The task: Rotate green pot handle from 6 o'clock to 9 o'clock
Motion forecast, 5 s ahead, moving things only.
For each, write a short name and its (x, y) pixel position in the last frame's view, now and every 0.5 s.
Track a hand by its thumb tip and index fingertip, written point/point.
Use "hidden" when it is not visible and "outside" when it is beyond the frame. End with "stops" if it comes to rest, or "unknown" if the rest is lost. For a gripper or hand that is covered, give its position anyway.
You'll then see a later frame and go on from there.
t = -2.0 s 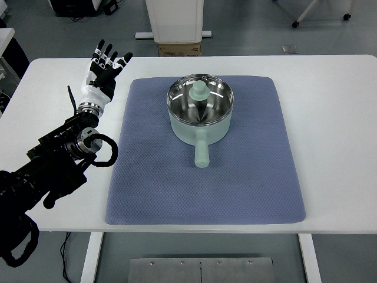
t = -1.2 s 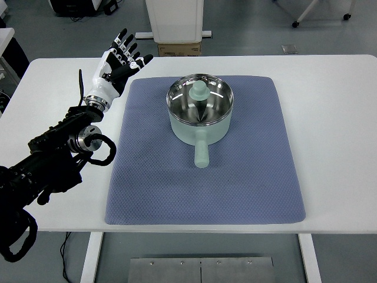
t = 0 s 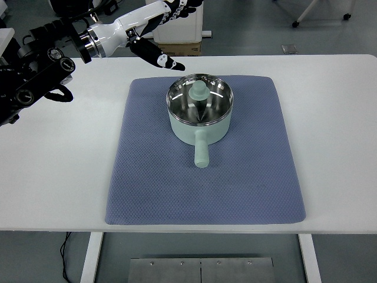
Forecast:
green pot with lid: (200, 114) (200, 114) (200, 114) (200, 114) (200, 114) (200, 114) (199, 114) (198, 114) (197, 114) (194, 113) (191, 113)
black and white robot hand: (183, 68)/(201, 1) (191, 104)/(232, 51) (197, 139)/(256, 110) (192, 159)/(258, 154) (178, 161)/(241, 165) (171, 173)/(230, 180) (164, 178)/(222, 187) (159, 177)/(216, 187) (152, 175)/(208, 185) (140, 171)/(196, 179) (128, 167)/(183, 174)

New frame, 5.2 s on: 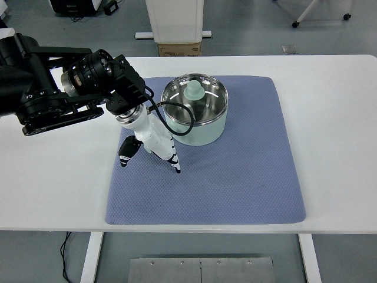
black and white robot hand: (124, 166)/(179, 172) (116, 164)/(171, 167) (104, 157)/(159, 158) (94, 151)/(148, 149) (91, 145)/(144, 141) (98, 149)/(151, 145) (102, 130)/(157, 120) (128, 95)/(177, 55) (126, 50)/(134, 6) (101, 24)/(80, 1) (96, 37)/(64, 11)

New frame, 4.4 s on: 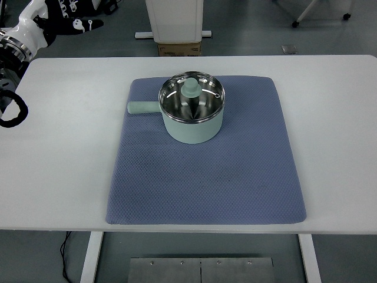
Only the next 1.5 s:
black and white robot hand: (102, 23)/(82, 0) (93, 35)/(61, 8) (117, 56)/(85, 39) (124, 55)/(93, 39)

